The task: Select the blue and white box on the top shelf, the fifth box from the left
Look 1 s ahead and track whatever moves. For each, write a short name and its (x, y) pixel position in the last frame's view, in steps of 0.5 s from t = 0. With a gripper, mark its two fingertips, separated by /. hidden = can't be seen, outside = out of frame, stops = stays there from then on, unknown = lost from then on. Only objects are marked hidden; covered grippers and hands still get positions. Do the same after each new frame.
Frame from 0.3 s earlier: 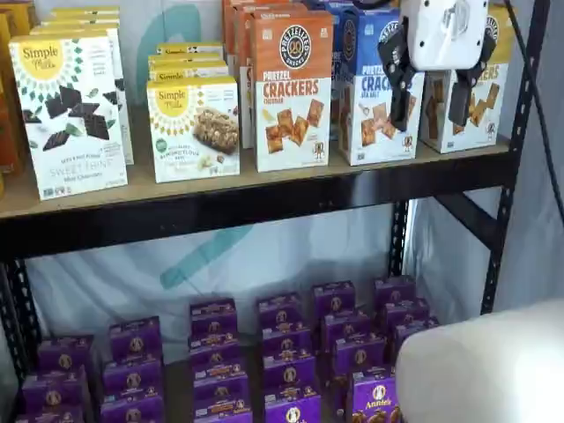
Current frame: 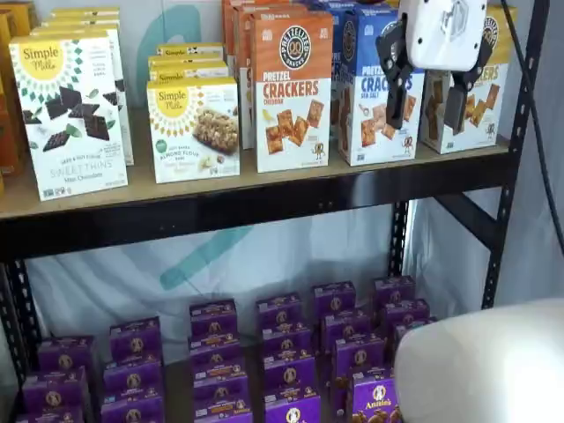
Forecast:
white gripper with black fingers: (395, 127)/(454, 130) (391, 122)/(449, 119) (382, 93)/(438, 99)

